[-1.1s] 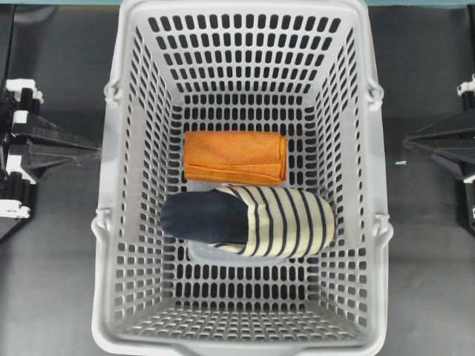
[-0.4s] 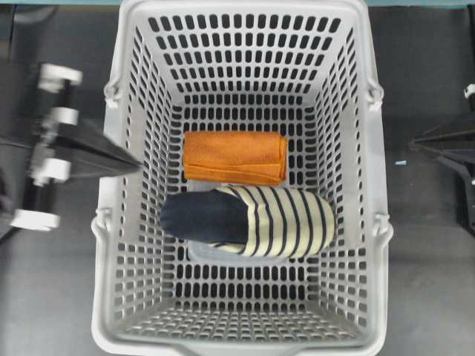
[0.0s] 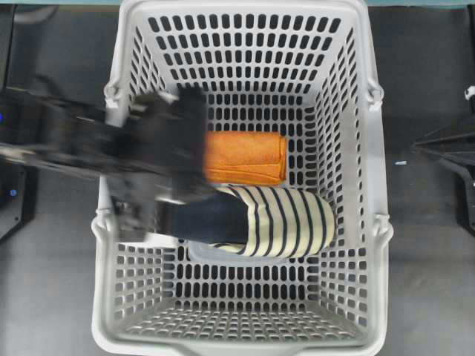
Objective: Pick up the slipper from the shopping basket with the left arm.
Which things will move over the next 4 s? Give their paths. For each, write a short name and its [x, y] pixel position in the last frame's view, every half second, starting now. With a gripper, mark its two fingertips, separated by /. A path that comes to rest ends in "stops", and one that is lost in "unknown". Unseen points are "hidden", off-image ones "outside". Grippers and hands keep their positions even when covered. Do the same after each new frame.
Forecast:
striped slipper: [248, 221] [248, 221] [248, 221] [247, 222] [245, 221] [243, 215] [242, 205] [243, 202] [243, 201]
left gripper: [191, 169]/[183, 206] [237, 161]/[229, 230] [244, 175]/[235, 242] [247, 190]/[239, 247] [244, 199]/[238, 242] [241, 193]/[236, 231] [239, 179]/[234, 220] [240, 177]/[235, 217] [240, 176]/[235, 216]
right gripper: [412, 142]/[412, 146] [410, 146]/[410, 150] [415, 145]/[415, 149] [419, 146]/[419, 150] [422, 146]/[422, 150] stops

